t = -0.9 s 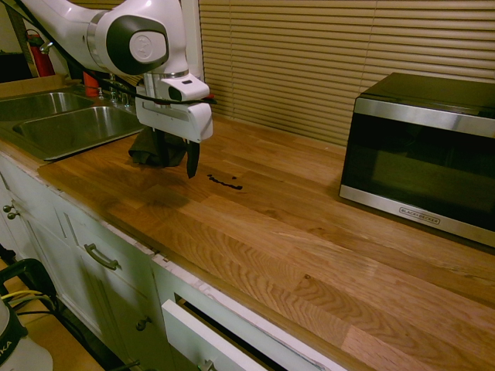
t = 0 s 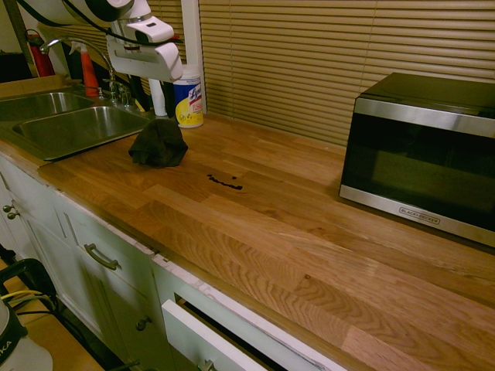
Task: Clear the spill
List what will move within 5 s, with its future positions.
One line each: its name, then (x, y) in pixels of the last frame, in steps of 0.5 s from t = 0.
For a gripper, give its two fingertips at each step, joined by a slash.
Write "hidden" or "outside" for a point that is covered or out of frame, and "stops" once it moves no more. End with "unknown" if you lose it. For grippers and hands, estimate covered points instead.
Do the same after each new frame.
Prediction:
dark cloth: (158, 145) (158, 145) (158, 145) (158, 145) (158, 145) (160, 146) (167, 149) (174, 153) (189, 160) (212, 171) (238, 179)
robot gripper: (146, 111)/(171, 117) (146, 118)/(168, 123) (146, 125)/(166, 129) (147, 129)/(163, 132) (149, 131)/(161, 133) (156, 135)/(162, 137) (169, 143)/(174, 145) (181, 150)/(186, 152) (199, 160)/(203, 162) (223, 173)/(228, 175) (247, 180)/(253, 183)

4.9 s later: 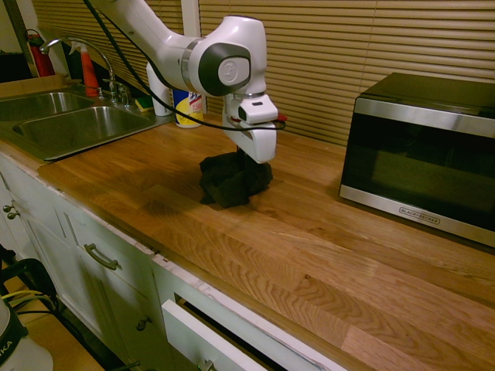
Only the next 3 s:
dark cloth: (234, 179) (247, 180) (204, 160) (177, 148) (156, 140) (148, 139) (149, 141)
robot gripper: (245, 183)/(251, 185) (254, 173)/(259, 175) (198, 137)/(204, 138) (170, 127)/(175, 128) (148, 122)/(152, 122) (141, 126)/(146, 127) (143, 130)/(148, 131)

